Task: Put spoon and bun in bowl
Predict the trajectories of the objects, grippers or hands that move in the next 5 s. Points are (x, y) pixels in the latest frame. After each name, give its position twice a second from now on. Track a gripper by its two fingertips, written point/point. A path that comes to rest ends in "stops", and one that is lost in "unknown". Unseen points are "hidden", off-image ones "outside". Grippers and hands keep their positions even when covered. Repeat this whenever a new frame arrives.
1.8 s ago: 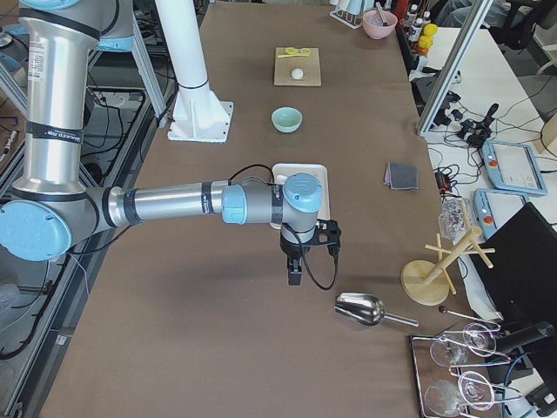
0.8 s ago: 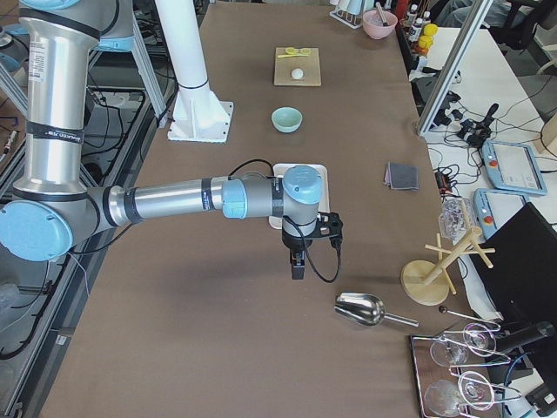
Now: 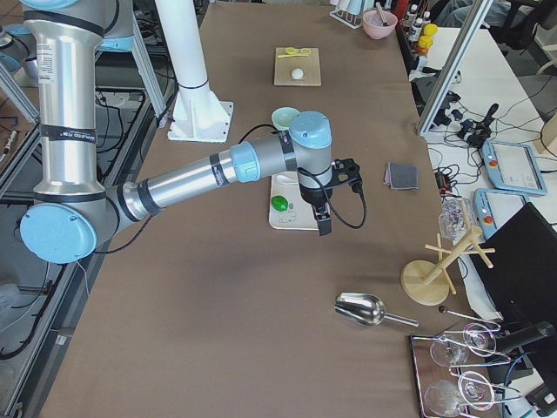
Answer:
white spoon: (293, 181) (293, 181) (293, 181) (293, 181) (293, 181) (293, 181) (293, 181) (293, 181) (293, 180) (296, 161) (297, 146)
robot's left gripper: outside outside outside outside (328, 3)/(321, 10) stops
robot's right gripper: (315, 208)/(323, 234) (321, 197)/(331, 222) (324, 189)/(336, 213) (323, 173)/(335, 194) (318, 159)/(324, 178) (308, 165)/(308, 181) (307, 177)/(306, 190) (306, 179)/(304, 190) (305, 183)/(305, 186) (308, 166)/(308, 170) (312, 133)/(310, 136)

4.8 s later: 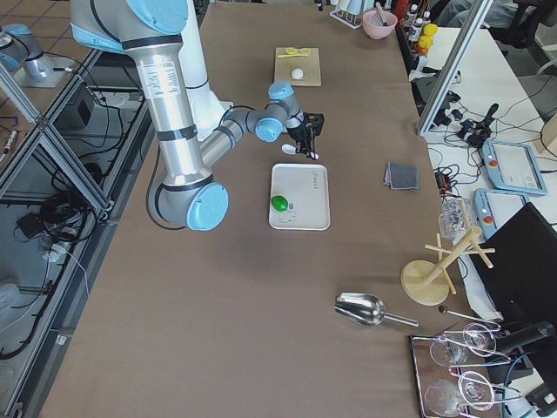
white spoon: (298, 152) (296, 140) (295, 128) (294, 117) (293, 119) (291, 122) stops
robot's left gripper: (328, 6)/(321, 12) (328, 7)/(321, 13) (328, 7)/(321, 13) (328, 7)/(321, 13) (328, 7)/(321, 13) (323, 21)/(319, 26) (313, 51)/(310, 57) (303, 66)/(299, 74) (297, 71)/(293, 79) (297, 75)/(294, 79) (301, 80)/(299, 82)
robot's right gripper: (311, 150)/(310, 153) (307, 121)/(305, 124) (304, 119)/(302, 121) (305, 119)/(302, 122) (308, 107)/(301, 119) (313, 111)/(309, 126) (318, 127)/(321, 144) (318, 138)/(323, 157) stops

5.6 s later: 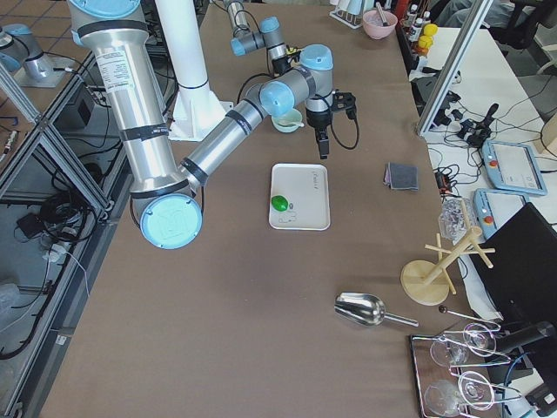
robot's left gripper: (291, 102)/(290, 103) (288, 109)/(285, 111) (299, 100)/(293, 104) (320, 77)/(315, 83) (334, 41)/(328, 47) (337, 3)/(330, 11) outside outside stops
robot's right gripper: (319, 139)/(323, 158) (319, 139)/(323, 158) (318, 146)/(323, 165) (317, 169)/(325, 189) (309, 219)/(320, 245) (289, 256)/(298, 286) (285, 261)/(293, 291) stops

